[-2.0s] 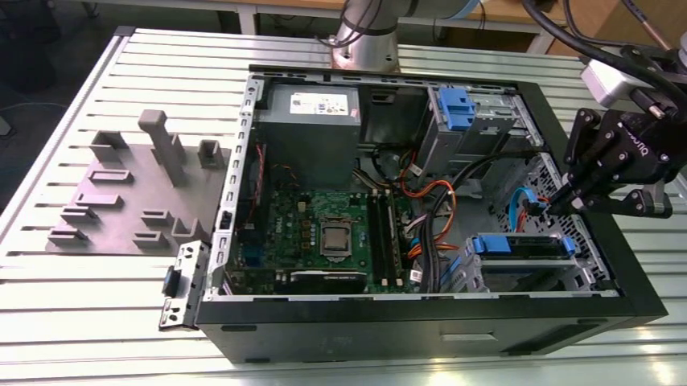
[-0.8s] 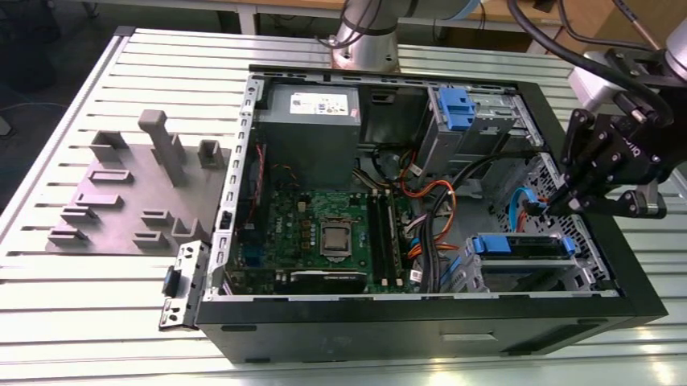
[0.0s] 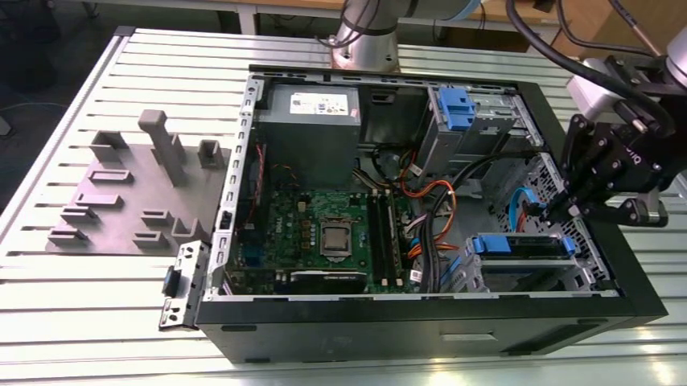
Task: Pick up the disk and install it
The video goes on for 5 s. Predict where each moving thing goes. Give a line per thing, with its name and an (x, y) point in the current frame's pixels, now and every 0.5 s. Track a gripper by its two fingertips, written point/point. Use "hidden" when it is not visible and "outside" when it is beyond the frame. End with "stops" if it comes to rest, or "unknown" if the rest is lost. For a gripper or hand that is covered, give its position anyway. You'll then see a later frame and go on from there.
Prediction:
black power connector with orange wires: (551, 214) (549, 217) (549, 218) (549, 220) (549, 222) (548, 224) (546, 226) (545, 229) (544, 232) stops
gripper: (559, 211)/(561, 216) (558, 214)/(560, 219) (556, 214)/(558, 219) (557, 218)/(559, 223) (556, 219)/(558, 224) (557, 220)/(559, 225) (552, 221)/(554, 227) (550, 225)/(552, 231) (550, 228)/(552, 234) stops

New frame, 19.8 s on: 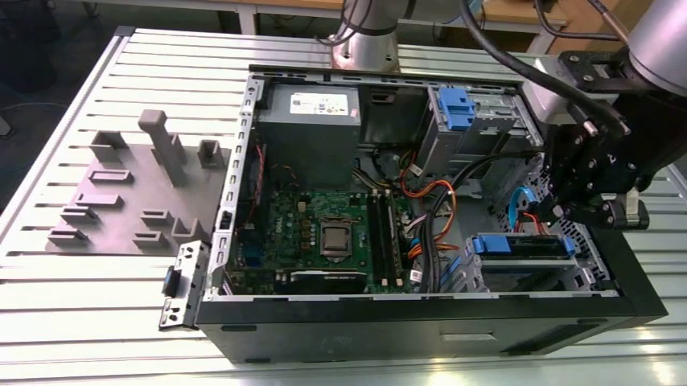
gripper: (549, 216)/(549, 217) (549, 210)/(550, 211) (547, 206)/(547, 207) (545, 204)/(545, 205) (544, 202)/(546, 207) (540, 199)/(545, 210) (535, 199)/(540, 211) stops

